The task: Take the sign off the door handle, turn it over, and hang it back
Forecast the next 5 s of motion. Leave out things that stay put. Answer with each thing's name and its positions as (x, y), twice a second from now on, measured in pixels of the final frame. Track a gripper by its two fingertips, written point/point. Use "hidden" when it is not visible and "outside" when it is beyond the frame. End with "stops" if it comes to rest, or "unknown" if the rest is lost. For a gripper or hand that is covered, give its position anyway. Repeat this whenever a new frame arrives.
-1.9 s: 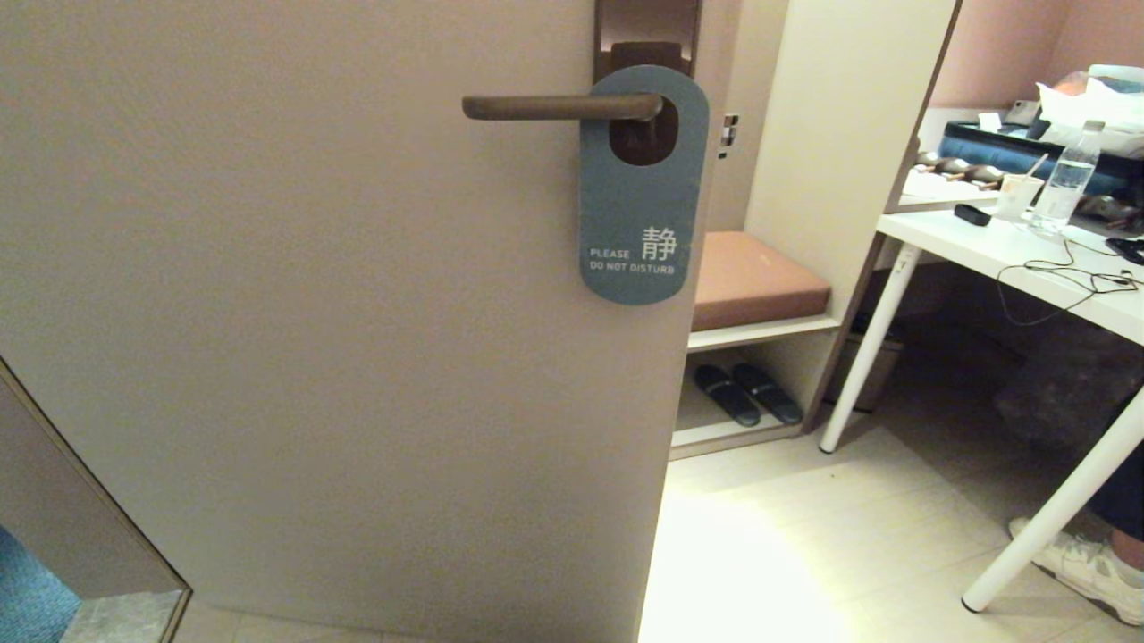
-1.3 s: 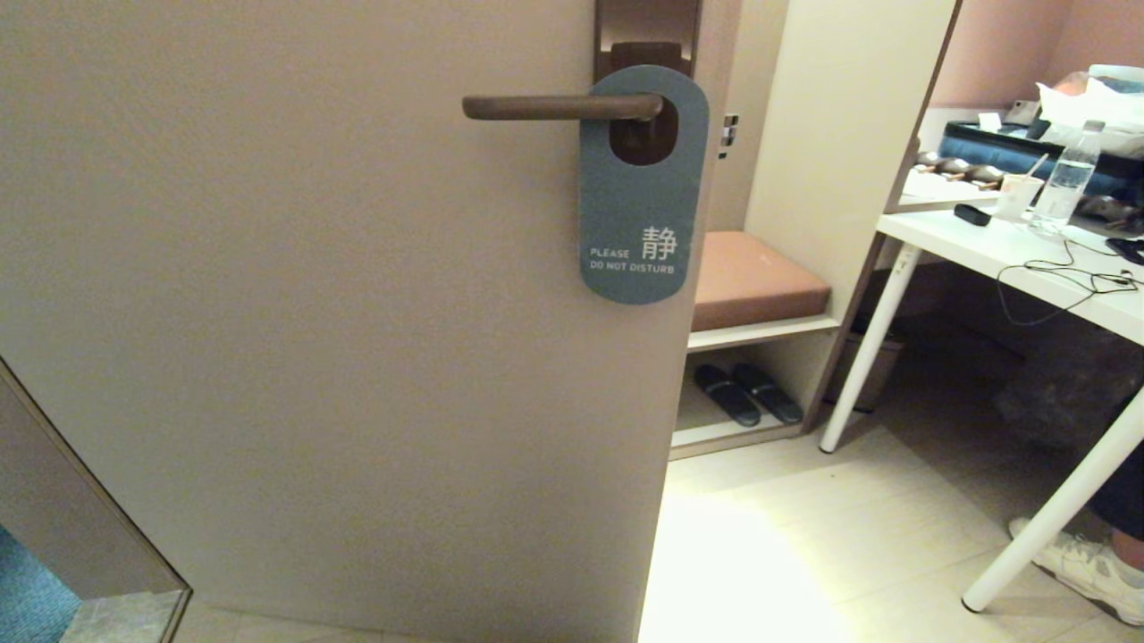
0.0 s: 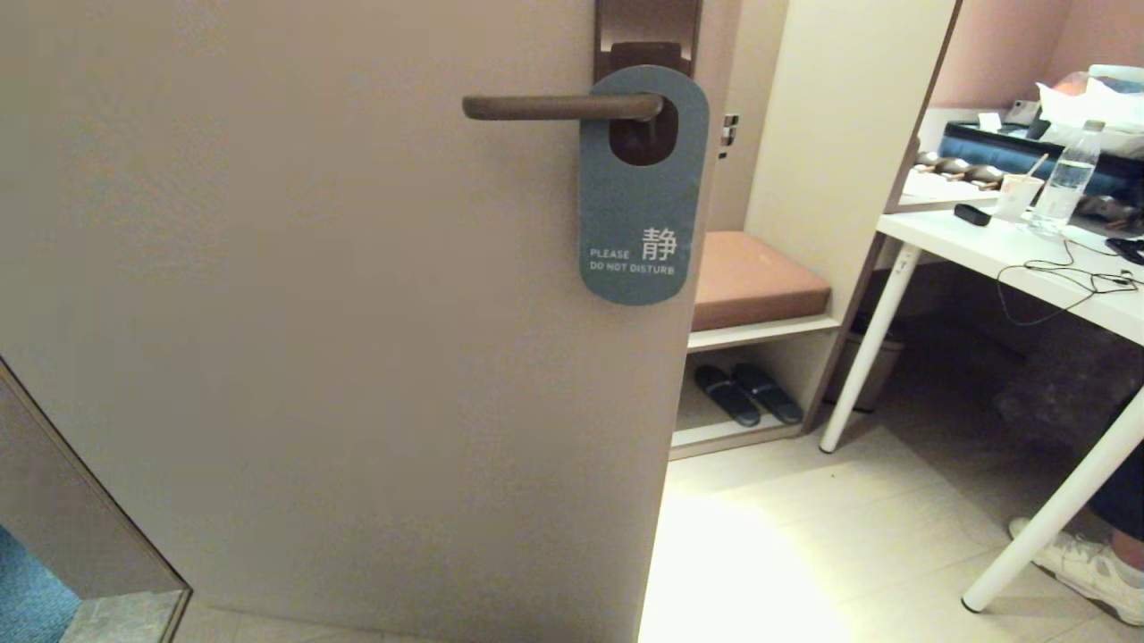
robot's right gripper: outside outside outside outside outside (1050, 238)/(1051, 238) (953, 205)/(953, 205) (875, 233)/(874, 232) (815, 223)/(815, 222) (783, 236)/(779, 219) (790, 262)/(779, 222)

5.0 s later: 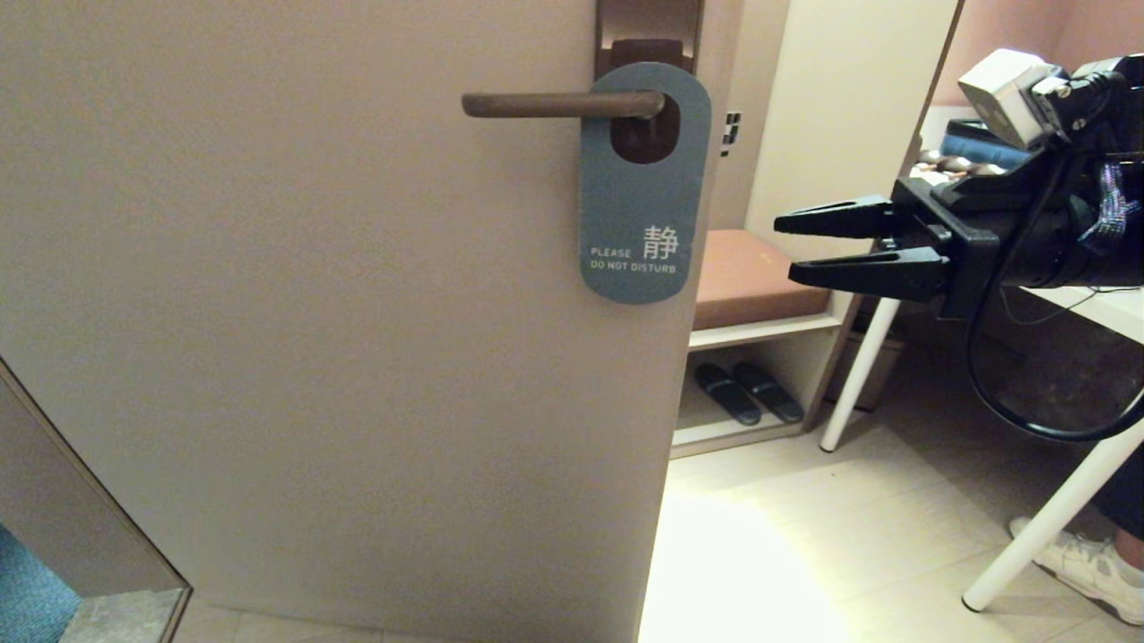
robot's right gripper: (790, 262)/(779, 222) (774, 273)/(757, 220) (733, 258)/(720, 205) (700, 267)/(691, 214) (669, 267)/(664, 214) (637, 261)/(639, 209) (629, 261)/(634, 210) (620, 248)/(627, 200) (605, 240)/(616, 194) (595, 245)/(606, 198) (595, 246)/(607, 198)

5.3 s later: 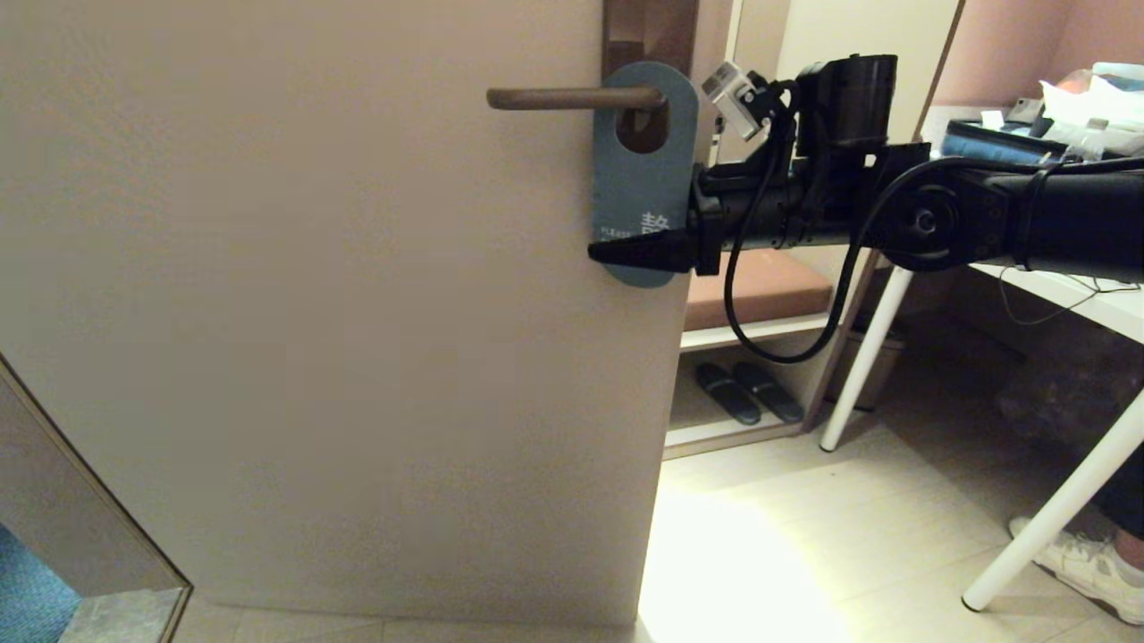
blue do-not-disturb sign: (643, 175) (643, 175) (639, 171) (639, 170) (646, 170) (646, 170) (645, 166) (636, 166) (624, 169) (612, 171) (603, 168)
robot's right gripper: (596, 246)/(609, 198) (599, 238)/(611, 198) (609, 212)/(610, 208) (613, 214)/(615, 211) (620, 212)/(622, 209) (618, 210)/(620, 207) (612, 205)/(615, 202) (624, 212)/(625, 210) (621, 214)/(623, 212) (610, 223)/(611, 221) (594, 229)/(596, 228)

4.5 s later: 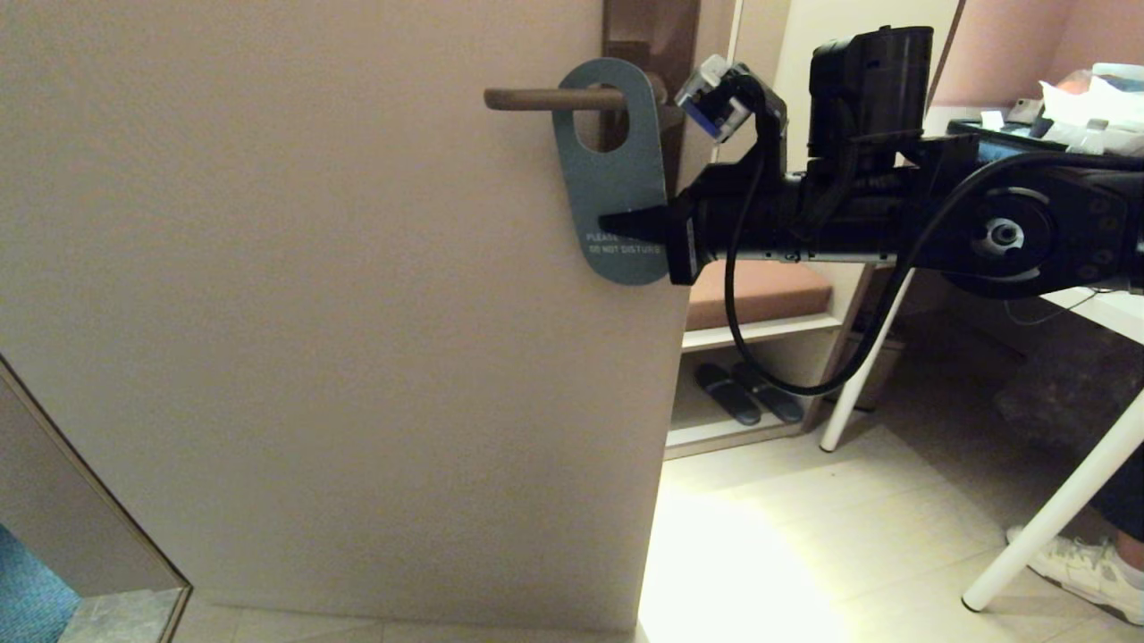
blue do-not-disturb sign: (613, 171) (604, 168) (594, 165) (586, 161) (578, 157) (571, 153) (558, 145) (538, 133) (522, 130) (514, 142) (508, 148)
robot's right gripper: (611, 222)/(612, 220) (595, 229)/(597, 228) (577, 217)/(579, 217) (580, 214)/(583, 214) (571, 207)/(573, 207) (570, 209)/(572, 209) (557, 205)/(560, 205) (534, 182)/(536, 182) (508, 186)/(511, 186) (495, 194)/(498, 193) (498, 200)/(501, 199)

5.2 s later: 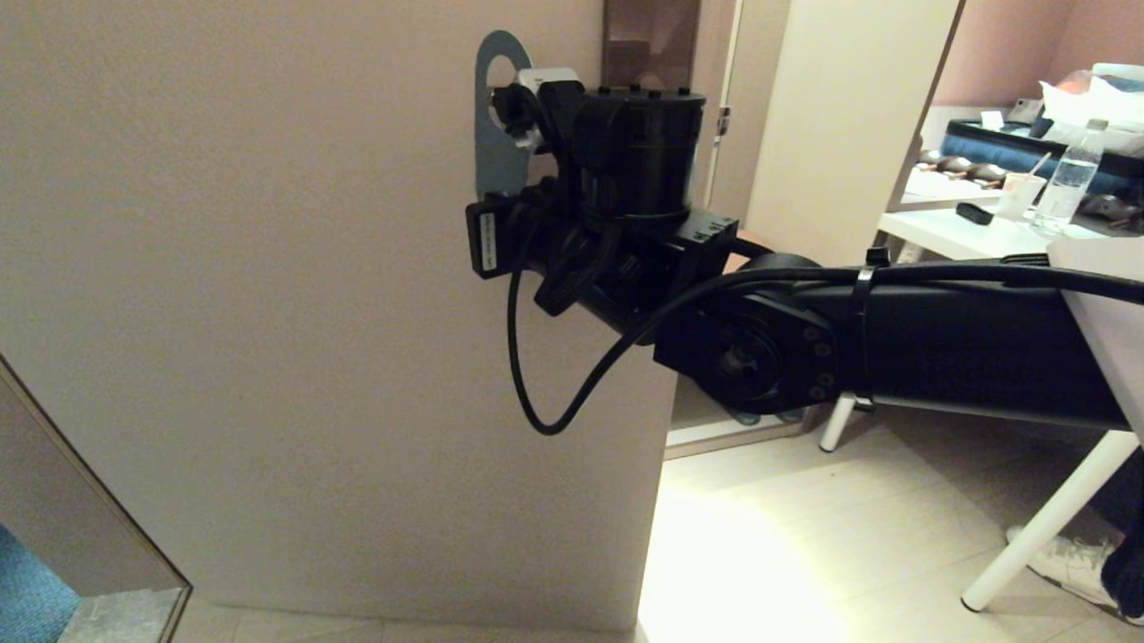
blue do-not-disturb sign: (506, 150) (503, 154) (495, 161) (480, 164) (464, 167) (461, 177) (483, 198) (504, 220) (532, 267) (561, 315) (614, 324)
robot's right gripper: (502, 198)/(505, 198) (503, 201)/(506, 201) (494, 207)/(497, 207) (472, 216)/(475, 215) (452, 216)/(455, 215) (468, 233)/(472, 232) (485, 258)/(488, 257) (505, 289)/(508, 287) (515, 339)/(518, 336) (529, 415)/(532, 411) (604, 385)/(606, 382)

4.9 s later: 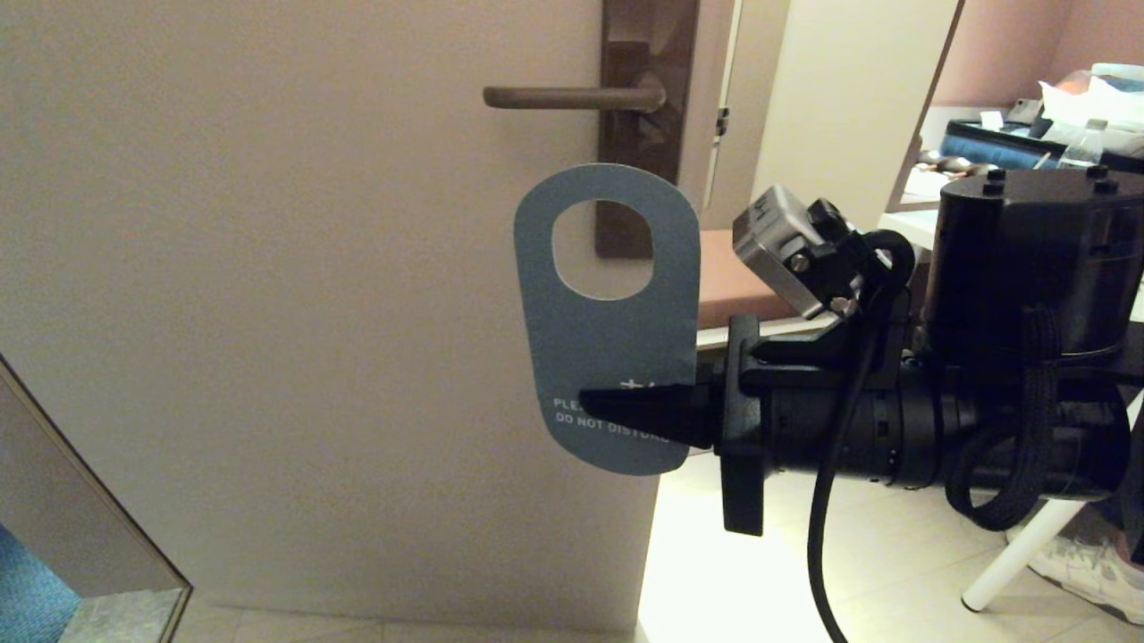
blue do-not-disturb sign: (610, 320) (638, 347) (633, 354) (639, 340) (645, 327) (640, 313) (613, 298) (605, 302) (601, 304) (606, 304) (622, 308)
robot's left gripper: outside outside outside outside (80, 554)/(82, 557) (224, 526)/(225, 530) (338, 540)/(338, 544) (395, 521)/(396, 524) (477, 442)/(478, 444) (528, 461)/(529, 463) (512, 436)/(552, 506)
robot's right gripper: (596, 385)/(598, 383) (624, 408)/(625, 405) (619, 417)/(620, 414) (619, 390)/(620, 387) (631, 386)/(631, 383) (617, 381)/(618, 378) (595, 371)/(595, 368) (586, 374)/(586, 371) (584, 372)/(585, 370) (588, 374)/(588, 371) (605, 377)/(605, 374)

